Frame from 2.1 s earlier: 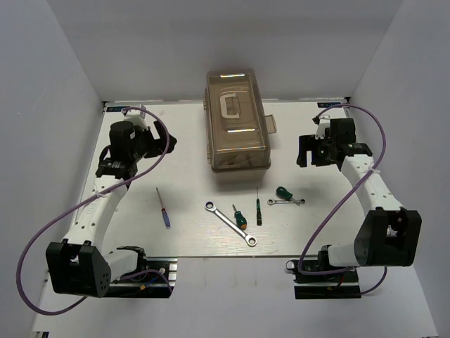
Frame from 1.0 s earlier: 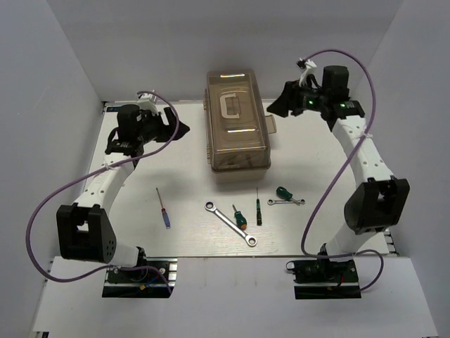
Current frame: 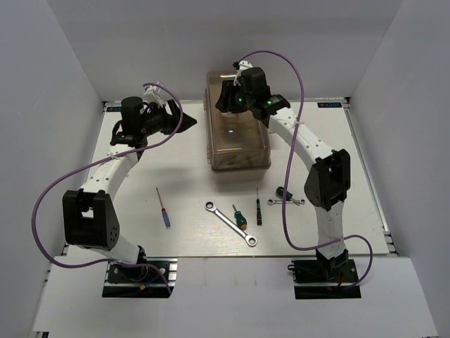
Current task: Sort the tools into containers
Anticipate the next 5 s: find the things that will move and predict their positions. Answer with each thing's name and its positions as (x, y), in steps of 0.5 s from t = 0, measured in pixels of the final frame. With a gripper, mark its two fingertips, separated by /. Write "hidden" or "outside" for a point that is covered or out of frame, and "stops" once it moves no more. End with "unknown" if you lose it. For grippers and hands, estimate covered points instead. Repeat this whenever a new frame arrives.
robot's left gripper: (185, 122)/(196, 121) (184, 116)/(195, 116) (183, 100)/(195, 100) (197, 103)/(206, 99) (209, 94)/(217, 92) (218, 97)/(226, 93) (222, 97)/(229, 93) (223, 99)/(229, 95) (227, 102)/(232, 100) (230, 105)/(233, 103) (230, 105)/(233, 103)
robot's right gripper: (217, 105)/(228, 105) (218, 109)/(229, 110) (219, 106)/(226, 109) (222, 104)/(226, 107) (223, 103)/(227, 106) (223, 103)/(227, 105) (223, 103)/(227, 105) (228, 104)/(235, 106) (282, 101)/(296, 103) (270, 128)/(280, 133) (270, 129)/(270, 129)

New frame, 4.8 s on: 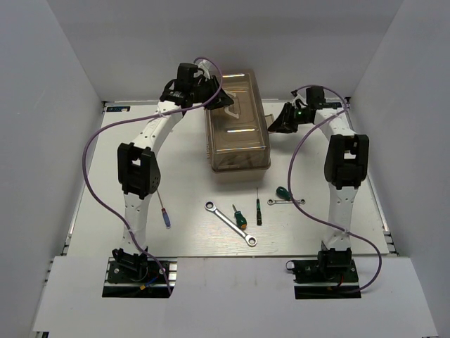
beige toolbox with translucent lid: (238, 125) (238, 123) (232, 118) (227, 119) (221, 126) stops
stubby green screwdriver: (286, 194) (286, 194) (286, 194) (286, 194) (286, 194) (286, 194) (286, 194) (287, 195) (287, 189) (284, 151) (266, 145)
robot's left gripper: (230, 105)/(233, 104) (226, 104)/(229, 103) (185, 99)/(187, 98) (163, 115)/(175, 108) (137, 125)/(149, 118) (138, 184)/(153, 177) (147, 215)/(166, 207) (178, 201)/(197, 198) (227, 205)/(244, 212) (232, 208)/(249, 215) (231, 215)/(246, 221)
robot's right gripper: (269, 129)/(270, 130) (273, 128)/(274, 128) (284, 128)/(284, 129) (287, 122)/(294, 127) (298, 128)/(311, 130) (292, 202)/(298, 195) (283, 201)/(291, 189) (287, 199)/(290, 194) (288, 194)/(292, 189) (279, 153)/(284, 151) (261, 144)/(272, 141)

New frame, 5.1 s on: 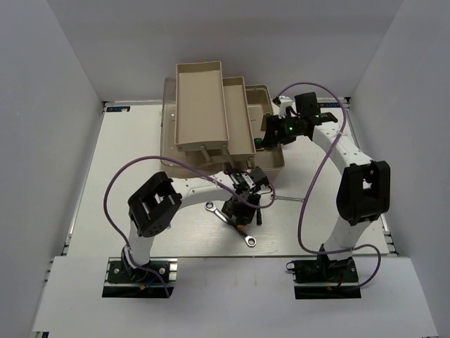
stubby green screwdriver with orange cap: (239, 218) (240, 214) hidden hidden (254, 163) stops
thin black and green screwdriver: (259, 209) (259, 209) (259, 209) (259, 209) (259, 209) (259, 209) (259, 209) (257, 210) (255, 212) (240, 166) (218, 119)
stubby green screwdriver: (262, 144) (262, 136) (261, 131) hidden hidden (255, 132) stops
robot's left gripper: (232, 217)/(246, 223) (236, 219)/(245, 222) (267, 158)/(277, 161) (260, 146)/(270, 149) (261, 141)/(261, 141) (192, 202)/(208, 203) (166, 220)/(187, 218) (159, 229)/(179, 224) (160, 227)/(180, 220) (160, 217)/(177, 211) (168, 211)/(174, 209)
robot's right gripper: (262, 145)/(273, 142) (271, 151)/(280, 148) (302, 179)/(309, 178) (294, 190)/(306, 183) (292, 192)/(292, 192) (268, 220)/(273, 212) (252, 210)/(262, 205) (257, 212)/(261, 210) (256, 213)/(256, 213) (241, 162)/(242, 161) (215, 126)/(221, 123)

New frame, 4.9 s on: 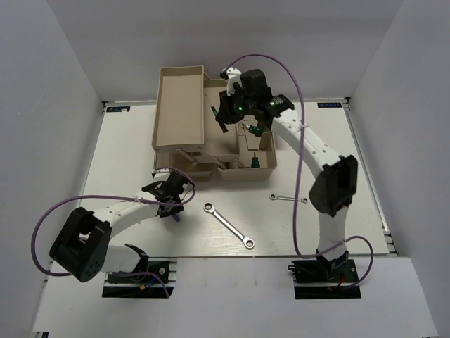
blue-handled screwdriver: (169, 208) (168, 211) (155, 167) (189, 114) (224, 109) hidden hidden hidden hidden hidden hidden
thin black and green screwdriver: (217, 115) (219, 130) stops
robot's left gripper: (167, 211)/(175, 208) (167, 214)/(171, 213) (158, 175)/(162, 174) (205, 117)/(209, 117) (219, 110)/(234, 111) (226, 114)/(226, 114) (224, 178)/(238, 185) (229, 199)/(243, 207) (225, 205)/(240, 213) (224, 207)/(239, 214) (222, 206)/(237, 214)
robot's right gripper: (217, 119)/(219, 118) (221, 134)/(234, 129) (262, 143)/(262, 143) (263, 172)/(267, 167) (278, 187)/(287, 178) (279, 192)/(287, 183) (289, 202)/(294, 190) (292, 201)/(298, 190) (286, 206)/(289, 194) (286, 201)/(288, 189) (283, 199)/(284, 188)

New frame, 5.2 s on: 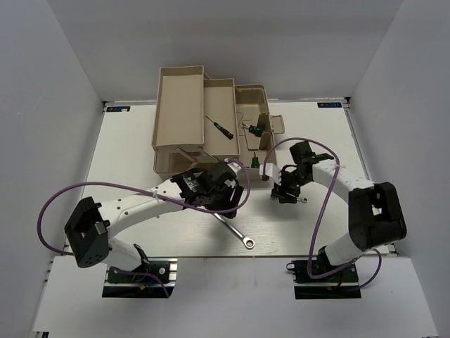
small silver wrench: (288, 199) (288, 199) (288, 199) (288, 199) (288, 199) (288, 199) (289, 201) (286, 204) (278, 199) (265, 180) (236, 154)
robot's left gripper: (220, 207)/(235, 214) (215, 207)/(231, 214) (215, 207)/(231, 213) (213, 207)/(229, 213) (212, 207)/(228, 213) (211, 207)/(227, 213) (210, 207)/(226, 213) (208, 208)/(225, 214) (208, 207)/(225, 214) (203, 202)/(221, 208) (194, 200)/(213, 202)
robot's right gripper: (280, 202)/(280, 189) (274, 205)/(273, 192) (272, 204)/(272, 192) (271, 201)/(271, 191) (272, 202)/(271, 192) (272, 199)/(272, 196) (272, 202)/(272, 199) (270, 201)/(270, 197) (263, 192)/(264, 188) (253, 169)/(255, 166) (227, 116)/(229, 115)

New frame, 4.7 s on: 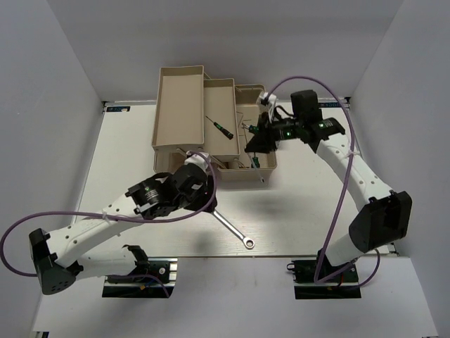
small silver wrench: (256, 168) (218, 142) (184, 122) (183, 126) stops
robot's left gripper: (198, 199)/(216, 202) (191, 200)/(209, 201) (189, 202)/(208, 201) (203, 209)/(222, 208) (214, 221)/(231, 213) (225, 226)/(241, 216) (224, 215)/(240, 204) (221, 219)/(236, 208) (217, 210)/(230, 199) (216, 223)/(229, 213) (230, 229)/(243, 220)
robot's right gripper: (244, 148)/(246, 146) (210, 92)/(211, 92) (182, 98)/(184, 99) (192, 105)/(198, 104) (262, 136)/(264, 135) (279, 166)/(282, 165) (280, 174)/(282, 173) (279, 179)/(282, 178) (280, 181)/(283, 180) stops

